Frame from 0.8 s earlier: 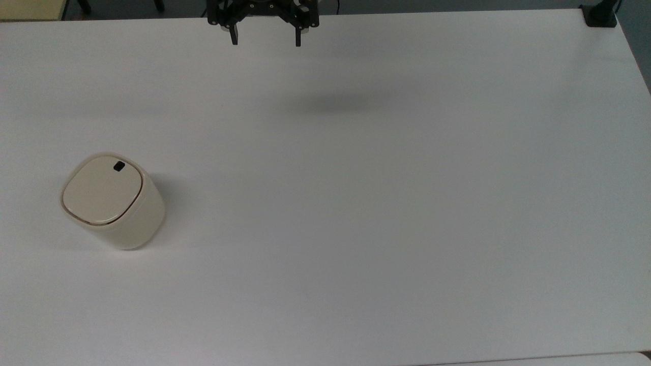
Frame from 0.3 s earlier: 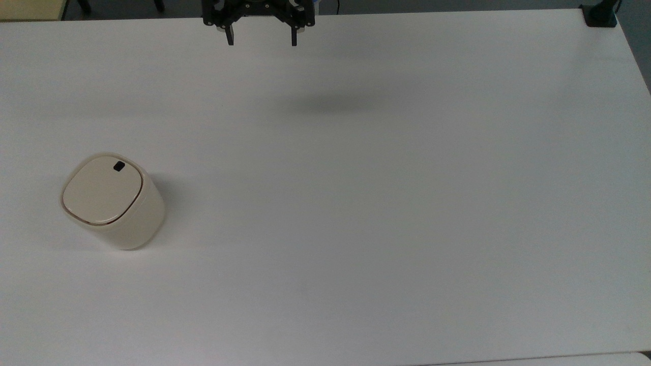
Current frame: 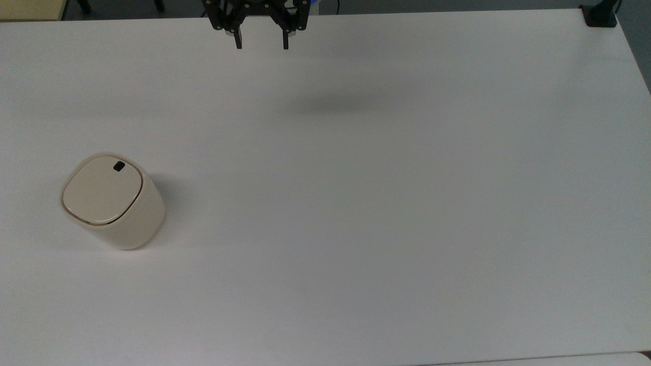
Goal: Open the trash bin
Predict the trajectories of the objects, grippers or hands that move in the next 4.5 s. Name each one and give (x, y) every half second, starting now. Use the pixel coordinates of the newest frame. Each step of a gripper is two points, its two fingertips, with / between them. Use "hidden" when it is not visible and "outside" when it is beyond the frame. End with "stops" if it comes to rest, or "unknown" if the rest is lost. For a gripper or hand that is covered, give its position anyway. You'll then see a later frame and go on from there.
gripper: (240, 44)/(285, 44) (263, 48)/(263, 48) (230, 63)/(230, 63) (147, 121)/(148, 121) (114, 153)/(114, 153) (114, 168)/(114, 168) (109, 169)/(110, 169) (181, 108)/(182, 109) (234, 68)/(234, 68) (225, 55)/(255, 56)

